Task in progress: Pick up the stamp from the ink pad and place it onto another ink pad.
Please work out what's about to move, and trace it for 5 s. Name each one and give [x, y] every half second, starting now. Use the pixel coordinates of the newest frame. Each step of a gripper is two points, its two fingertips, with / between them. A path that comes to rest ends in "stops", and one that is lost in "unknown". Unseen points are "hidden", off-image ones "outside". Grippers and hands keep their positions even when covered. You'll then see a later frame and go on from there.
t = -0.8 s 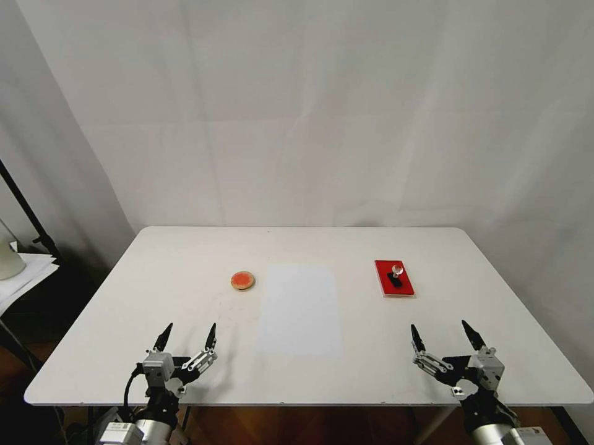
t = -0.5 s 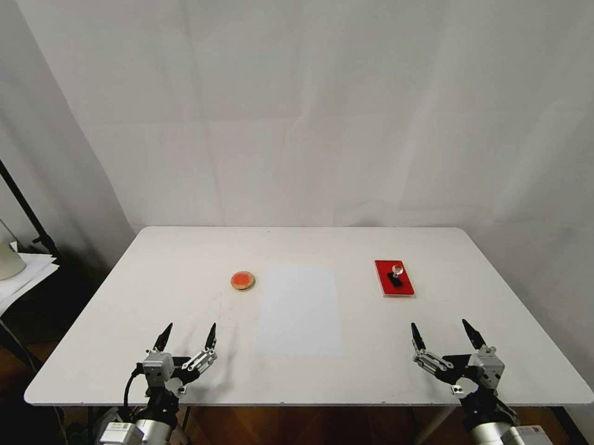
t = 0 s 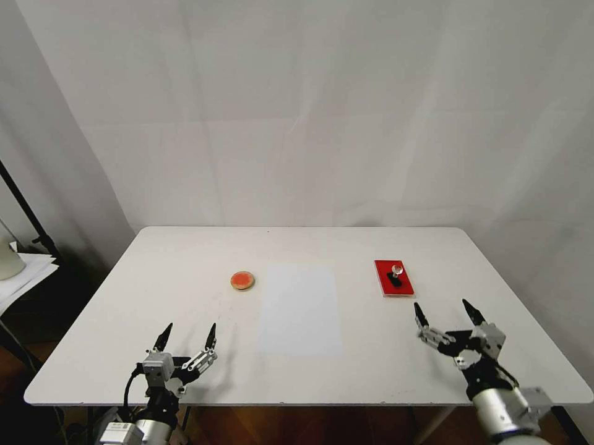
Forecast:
black stamp with clear knob: [395, 276] [395, 276] [395, 276] [395, 276] [394, 266] [381, 261] [324, 275] [293, 271] [278, 254] [234, 263] [230, 269]
robot's right gripper: [466, 300]/[420, 302] [429, 273]/[393, 277] [412, 270]/[380, 273] [408, 269]/[391, 270] [395, 271]/[392, 271] [387, 245]/[383, 246] [304, 264]/[301, 266] [301, 278]/[298, 280] [284, 250]/[281, 252] [222, 258]/[219, 261] [230, 263]/[227, 265]

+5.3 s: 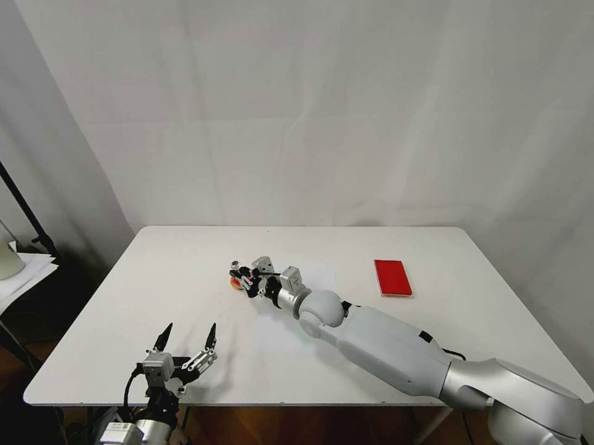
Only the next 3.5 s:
robot's right gripper: [235, 265]/[232, 268] [238, 268]/[235, 270] [240, 264]/[227, 274] [247, 259]/[219, 281] [252, 259]/[225, 281] [308, 247]/[279, 274] [431, 265]/[385, 280] [472, 323]/[418, 327]

